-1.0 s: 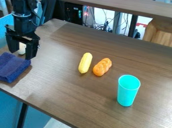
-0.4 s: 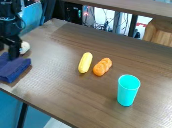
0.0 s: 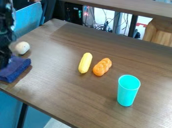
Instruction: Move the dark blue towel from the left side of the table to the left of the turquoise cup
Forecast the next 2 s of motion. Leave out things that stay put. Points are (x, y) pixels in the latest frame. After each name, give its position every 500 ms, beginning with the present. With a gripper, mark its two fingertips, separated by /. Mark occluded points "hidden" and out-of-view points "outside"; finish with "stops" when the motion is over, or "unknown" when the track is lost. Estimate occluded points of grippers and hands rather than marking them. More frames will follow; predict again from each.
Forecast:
dark blue towel: (8, 67) (10, 68) (21, 79) (43, 93) (60, 96)
black robot gripper: (0, 61)/(1, 69) (0, 69)/(5, 76) (6, 80)/(15, 89) (25, 92)/(37, 103) (41, 95)/(55, 104)

